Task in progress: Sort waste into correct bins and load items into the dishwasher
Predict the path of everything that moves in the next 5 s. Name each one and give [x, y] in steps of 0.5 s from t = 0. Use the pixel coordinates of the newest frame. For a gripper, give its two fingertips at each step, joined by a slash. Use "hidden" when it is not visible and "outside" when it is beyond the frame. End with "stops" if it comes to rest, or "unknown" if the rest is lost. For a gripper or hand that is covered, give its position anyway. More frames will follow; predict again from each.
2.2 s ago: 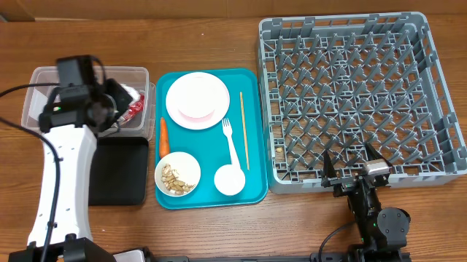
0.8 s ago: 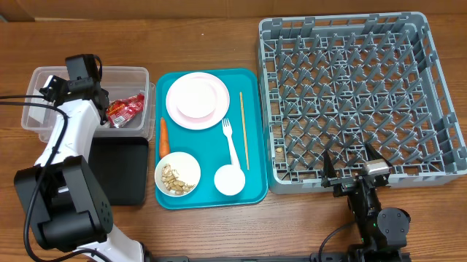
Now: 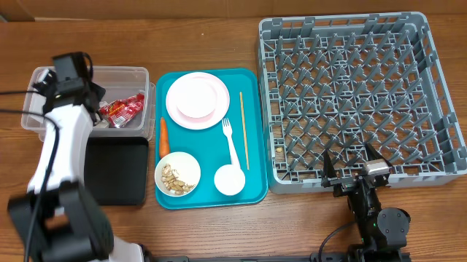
robot's left gripper: [76, 110]/[86, 94] [101, 85]/[112, 71] [151, 142]/[163, 134] [152, 149]/[164, 142] [181, 161]/[196, 156] [185, 158]/[199, 153] [189, 157]/[195, 154] [192, 156]/[196, 155] [190, 156]/[198, 154] stops

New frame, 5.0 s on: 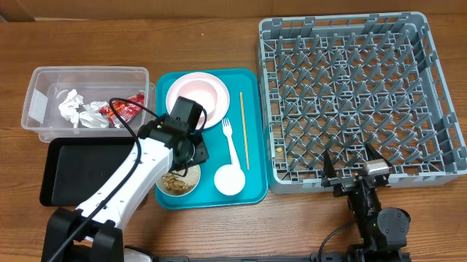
white bowl with peanuts: [177, 174] [177, 174] [177, 174] [177, 174] [177, 174] [180, 172] [186, 170] [192, 169] stops
robot's left gripper: [189, 159]/[198, 155] [186, 166]/[199, 161] [187, 166]/[199, 160] [190, 166]/[202, 161] [192, 166]/[204, 162] [196, 165]/[207, 161] [206, 166]/[217, 162] [214, 164]/[225, 160] [210, 161]/[218, 158] [180, 137]/[196, 135] [172, 128]/[187, 126]

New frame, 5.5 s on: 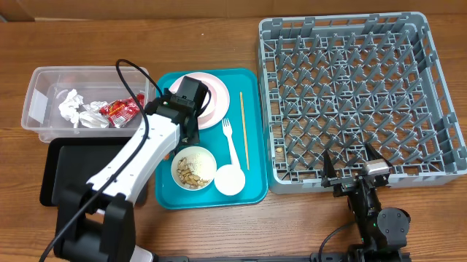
robot's left gripper: [167, 136]/[179, 135] [157, 138]/[168, 135] [157, 137]/[171, 132] [158, 140]/[172, 135] [157, 138]/[174, 133] [155, 143]/[174, 141] [161, 140]/[179, 138] [162, 140]/[179, 139] [159, 146]/[176, 145] [164, 147]/[171, 146] [163, 144]/[169, 143]

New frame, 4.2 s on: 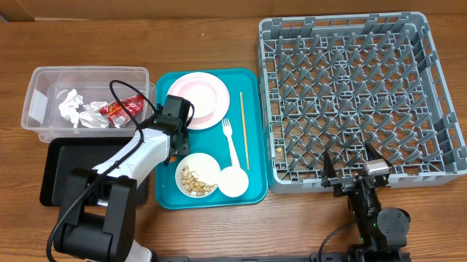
orange carrot: [167, 142] [167, 141] [163, 131] [148, 118] [101, 134] [78, 146] [80, 165] [83, 179] [88, 188] stops
robot's left gripper: [161, 147]/[175, 146] [164, 147]/[171, 147] [162, 128]/[169, 127] [146, 118]/[154, 114] [99, 139]/[105, 133] [78, 150]/[83, 142] [81, 170]/[85, 163] [87, 181]/[89, 174] [89, 194]/[90, 187] [88, 196]/[91, 184] [87, 202]/[92, 184]

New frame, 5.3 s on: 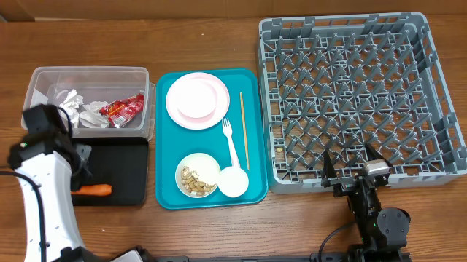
white bowl with peanuts: [198, 175] [198, 175] [198, 175] [198, 175] [198, 175] [198, 175] [198, 172] [186, 170] [181, 170] stops
robot's left gripper: [75, 183]/[81, 167] [134, 147]/[134, 147] [174, 146]/[183, 143] [171, 158]/[185, 153] [173, 170]/[188, 166] [173, 177]/[188, 173] [176, 176]/[178, 175] [155, 173]/[161, 172] [145, 157]/[158, 155] [170, 148]/[184, 145] [188, 153]/[201, 151]

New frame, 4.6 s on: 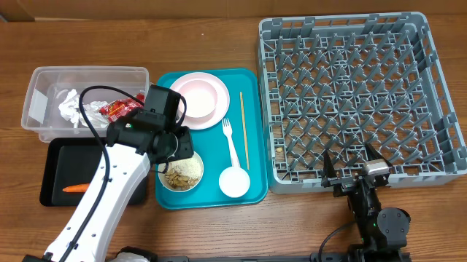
robot's left gripper: [173, 150]/[186, 147] [190, 153]/[204, 151] [200, 163]/[210, 163] [201, 164]/[211, 163] [199, 163]/[209, 163] [199, 163]/[209, 162] [198, 165]/[209, 164] [200, 165]/[208, 164] [200, 166]/[207, 165] [201, 166]/[206, 165] [202, 168]/[202, 168]

